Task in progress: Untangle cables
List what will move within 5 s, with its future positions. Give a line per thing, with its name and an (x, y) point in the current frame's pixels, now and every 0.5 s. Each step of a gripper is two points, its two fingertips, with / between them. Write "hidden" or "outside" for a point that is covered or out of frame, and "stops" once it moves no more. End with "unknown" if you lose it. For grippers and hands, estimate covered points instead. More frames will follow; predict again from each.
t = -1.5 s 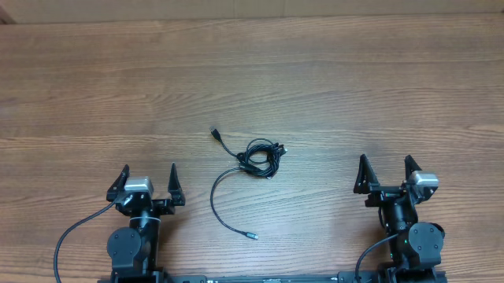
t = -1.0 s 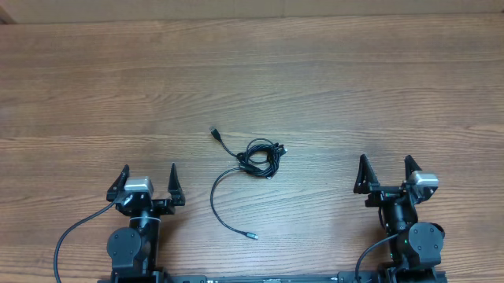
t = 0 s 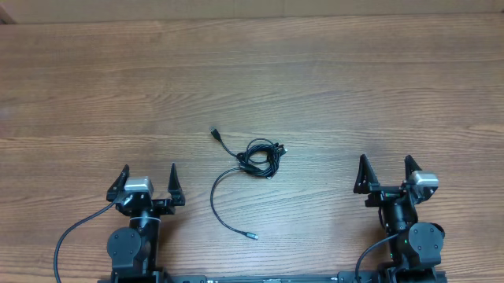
robot's left gripper: (130, 167)/(172, 165) (130, 167)/(172, 165) (130, 167)/(172, 165) (130, 167)/(172, 165) (130, 167)/(172, 165) (130, 167)/(172, 165) (130, 167)/(172, 165) (130, 167)/(172, 165) (126, 162)/(170, 160) (140, 161)/(185, 169) (156, 147)/(194, 140)

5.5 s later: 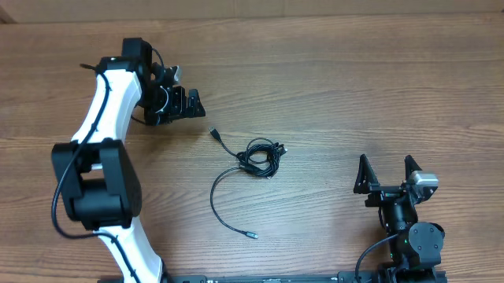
robot's left gripper: (174, 120)/(204, 114) (178, 123)/(207, 116) (178, 123)/(207, 116) (190, 142)/(204, 135) (216, 137)/(216, 137) (263, 181)/(263, 181) (255, 166)/(256, 167) (236, 172)/(250, 172) (234, 169)/(245, 168) (196, 169)/(224, 162) (209, 167)/(234, 162)
robot's right gripper: (373, 158)/(415, 158) (373, 158)/(415, 158) (373, 158)/(415, 158) (373, 158)/(415, 158) (373, 158)/(415, 158) (352, 167)/(380, 165) (345, 174)/(378, 186) (291, 181)/(302, 186) (271, 178)/(278, 181) (263, 180)/(275, 187) (272, 165)/(275, 167)

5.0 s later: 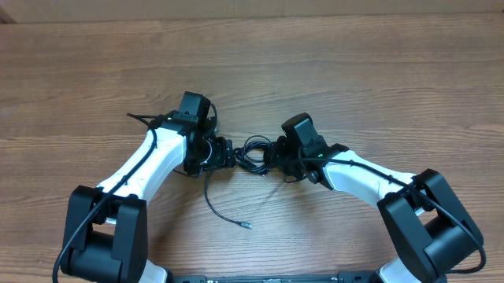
tangled black USB cable bundle: (247, 164) (222, 185) (223, 185) (223, 185) (228, 178) (227, 177) (231, 174) (232, 171) (232, 171) (235, 170) (236, 168)
robot's left gripper: (209, 167)/(234, 162) (217, 165)/(223, 164) (217, 168)/(224, 168) (217, 171)/(225, 170) (220, 172)/(224, 172) (217, 173)/(217, 173) (223, 165)/(223, 165) (225, 163)/(225, 163) stops
robot's right gripper: (272, 165)/(275, 167) (245, 182)/(257, 188) (248, 199)/(261, 207) (246, 194)/(257, 200) (244, 192)/(263, 201) (243, 189)/(264, 199) (245, 170)/(250, 173) (253, 163)/(253, 163) (229, 177)/(229, 177) (242, 183)/(242, 183) (251, 175)/(251, 175)

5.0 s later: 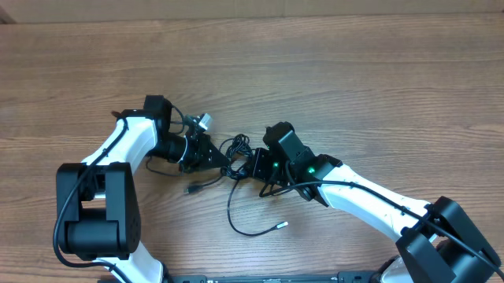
robot's left gripper: (228, 163)/(228, 163) (209, 163)/(228, 160) (219, 171)/(220, 170) (224, 167)/(224, 167) (225, 166)/(225, 166) (226, 166)/(227, 166) (230, 163)/(230, 163) (240, 163)/(240, 163) (240, 161)/(240, 161) (233, 160)/(233, 160) (230, 165)/(230, 164)
robot's right gripper: (251, 175)/(251, 175) (250, 176)/(250, 176) (240, 177)/(241, 177) (223, 190)/(223, 190) (232, 188)/(232, 188) (247, 172)/(247, 172) (271, 167)/(286, 172) (264, 161)/(284, 167) (254, 171)/(267, 178) (253, 211)/(258, 213) (244, 170)/(244, 170)

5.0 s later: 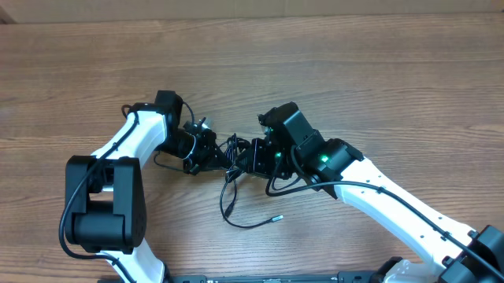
tangled black USB cable bundle: (239, 167) (239, 167) (241, 167) (242, 166) (243, 166) (245, 163) (251, 163) (254, 164) (253, 164) (251, 163) (244, 163)
robot's left gripper: (230, 165)/(230, 164) (231, 164)/(231, 164) (231, 165)/(231, 164) (231, 161)/(231, 161) (233, 161)/(233, 161) (233, 159)/(233, 159) (237, 162)/(238, 162) (241, 163)/(241, 163) (241, 163)/(241, 163) (241, 163)/(241, 163) (227, 161)/(227, 161)
robot's right gripper: (244, 170)/(244, 170) (227, 182)/(227, 182) (252, 167)/(252, 167) (254, 168)/(254, 168) (253, 179)/(253, 179) (250, 155)/(253, 156) (291, 163)/(311, 170) (277, 155)/(286, 155) (271, 149)/(285, 143) (266, 126)/(287, 122) (283, 146)/(308, 146)

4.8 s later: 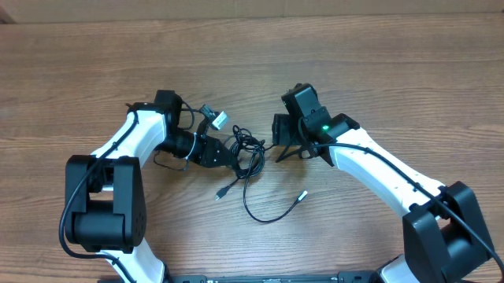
tangled black USB cable bundle: (249, 162) (236, 164) (236, 164) (235, 164) (235, 164) (235, 164) (235, 164) (235, 164) (241, 165) (248, 166) (249, 165)
robot's left gripper: (236, 160)/(237, 160) (223, 162)/(223, 162) (224, 162)/(224, 162) (224, 162)/(224, 162) (224, 162)/(224, 162) (225, 162)/(225, 162) (222, 160)/(223, 160) (222, 160)/(222, 160) (223, 163)/(223, 163) (234, 163)/(235, 163) (235, 162)/(235, 163)
robot's right gripper: (280, 136)/(304, 134) (254, 174)/(273, 177) (243, 169)/(247, 170) (242, 170)/(246, 171) (243, 168)/(249, 171) (242, 174)/(242, 174) (230, 211)/(230, 211) (254, 184)/(254, 184) (251, 205)/(251, 205) (277, 172)/(286, 177) (274, 147)/(286, 157)

